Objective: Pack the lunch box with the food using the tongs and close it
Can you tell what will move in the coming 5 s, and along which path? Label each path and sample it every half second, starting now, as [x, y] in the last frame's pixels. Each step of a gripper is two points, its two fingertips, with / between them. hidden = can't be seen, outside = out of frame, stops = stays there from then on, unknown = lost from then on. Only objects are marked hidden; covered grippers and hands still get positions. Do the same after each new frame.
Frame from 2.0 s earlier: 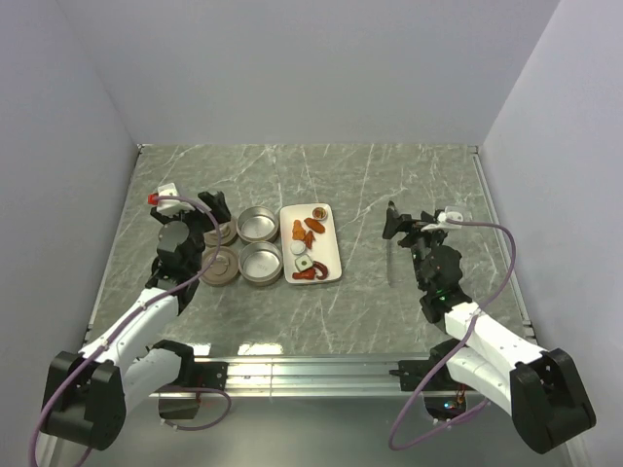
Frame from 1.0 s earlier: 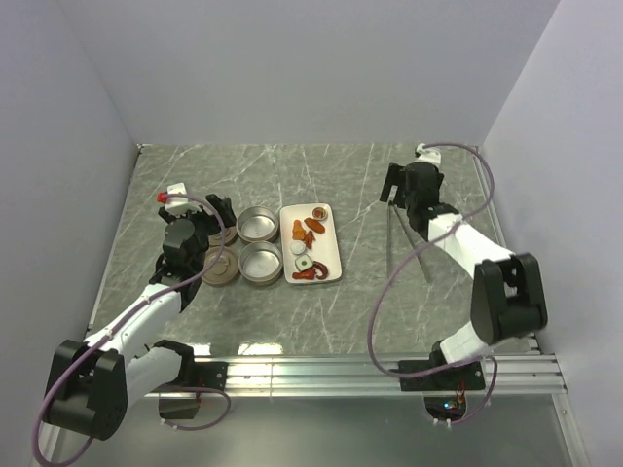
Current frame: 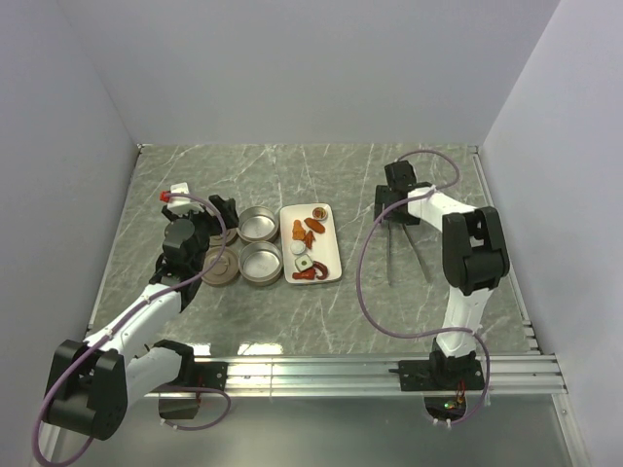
metal tongs: [402, 245] [402, 245] [395, 242] [376, 230] [360, 202] [348, 192] [327, 188] [324, 185] [321, 184] stops
robot's right gripper: [382, 221]/[406, 223] [386, 222]/[402, 223] [386, 212]/[396, 213] [366, 201]/[377, 201] [355, 183]/[367, 182] [339, 172]/[351, 171] [324, 171]/[336, 168] [320, 166]/[332, 164] [315, 165]/[327, 163] [315, 165]/[325, 163] [311, 165]/[320, 163]

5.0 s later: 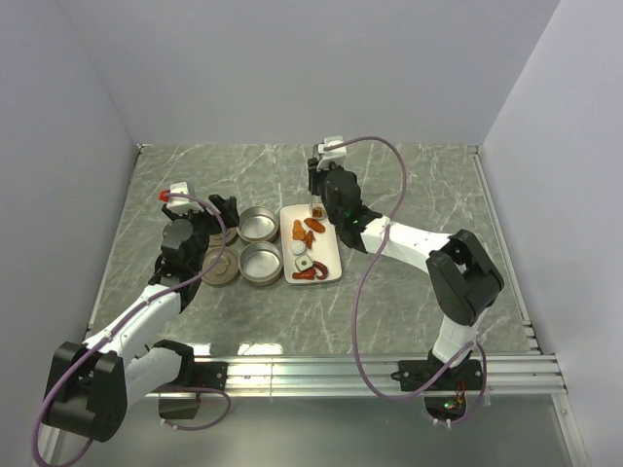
metal tongs: [316, 183] [312, 183] [298, 185] [280, 185] [266, 182] [260, 185] [264, 186] [281, 189] [294, 192] [295, 196] [294, 203]
round sushi with orange topping: [317, 212] [315, 213] [303, 214] [283, 213] [268, 211] [264, 217] [265, 223] stops
robot's right gripper: [311, 165]/[320, 163] [306, 168]/[316, 166] [292, 169]/[302, 165] [272, 168]/[282, 164] [257, 168]/[266, 163] [252, 170]/[261, 165] [250, 170]/[263, 163] [274, 173]/[287, 167] [288, 176]/[300, 172] [286, 183]/[298, 178] [285, 190]/[296, 186]

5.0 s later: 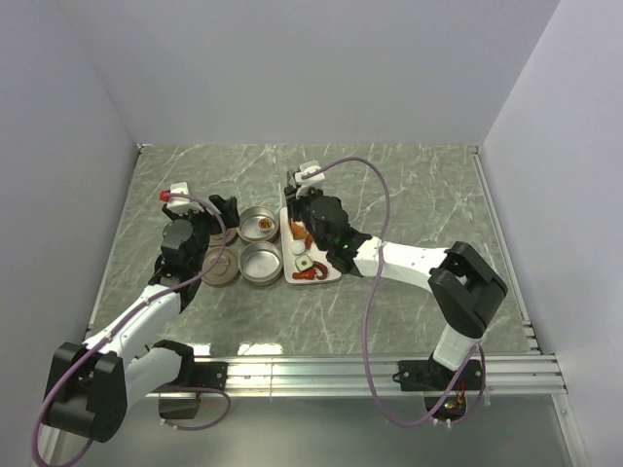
metal tongs: [294, 203] [294, 202] [290, 198] [281, 221] [275, 231] [269, 232] [264, 232] [264, 233] [271, 226] [292, 217] [290, 223]
orange fried chicken drumstick: [298, 231] [299, 230] [293, 225] [284, 244] [279, 254] [276, 255] [272, 255] [271, 261] stops
robot's right gripper: [285, 190]/[296, 185] [286, 189]/[295, 185] [283, 183]/[292, 179] [274, 207]/[282, 201] [267, 219]/[275, 213] [259, 217]/[267, 210] [255, 218]/[262, 212] [253, 219]/[263, 210] [261, 214]/[272, 205] [279, 202]/[291, 195] [281, 206]/[293, 199]

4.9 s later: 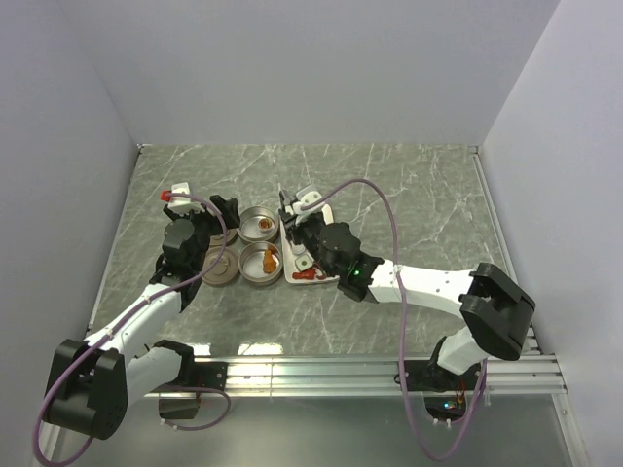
metal tongs: [290, 224] [290, 219] [289, 220] [289, 221] [285, 221] [275, 221] [264, 221] [252, 220] [251, 223] [257, 221] [273, 223]
white rice ball: [298, 247] [298, 247] [297, 247] [297, 247] [294, 246] [283, 246] [272, 245] [260, 244] [257, 251] [257, 269] [257, 270]
robot's right gripper: [280, 208]/[292, 201] [281, 204]/[293, 197] [278, 206]/[291, 199] [279, 207]/[288, 201] [278, 203]/[287, 198] [270, 197]/[279, 192] [255, 207]/[263, 199] [241, 207]/[249, 200] [240, 210]/[249, 200] [245, 209]/[255, 200] [275, 208]/[287, 200]

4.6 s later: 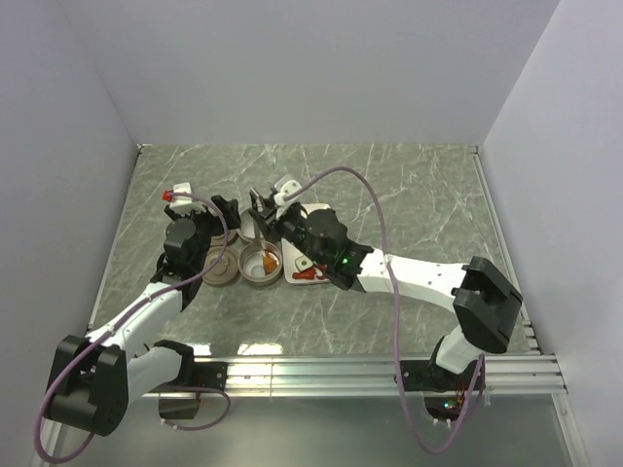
metal tongs: [260, 221] [275, 223] [291, 225] [294, 233] [295, 233] [297, 233] [286, 212] [271, 195] [255, 190] [250, 190] [250, 190]
sushi roll with green centre: [304, 263] [304, 263] [304, 263] [304, 263] [304, 263] [304, 261] [294, 241] [280, 224] [266, 219] [260, 224] [257, 230]
robot's right gripper: [249, 210]/[260, 200] [278, 207]/[290, 200] [283, 210]/[296, 203] [282, 219]/[294, 212] [283, 219]/[295, 213] [287, 219]/[296, 213] [278, 198]/[287, 193] [261, 177]/[269, 172] [243, 169]/[251, 164] [236, 178]/[249, 169] [237, 177]/[250, 168]

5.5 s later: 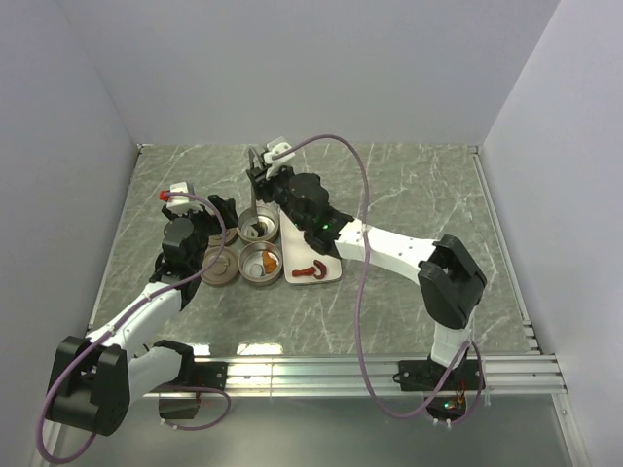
metal tongs: [257, 186] [291, 190] [308, 196] [307, 201] [303, 205] [290, 196] [271, 184] [265, 184] [261, 185] [260, 187] [268, 186]
small red-orange shrimp: hidden [309, 239] [309, 239] [309, 239] [306, 238] [294, 230] [276, 217] [271, 216] [269, 216] [269, 222] [269, 223]
robot's right gripper: [248, 170]/[261, 163] [282, 176]/[295, 170] [301, 182]/[311, 178] [299, 189]/[309, 185] [298, 191]/[306, 188] [283, 176]/[291, 173] [261, 173]/[269, 169] [255, 167]/[263, 163] [251, 170]/[259, 165] [248, 169]/[260, 162] [271, 171]/[283, 165]

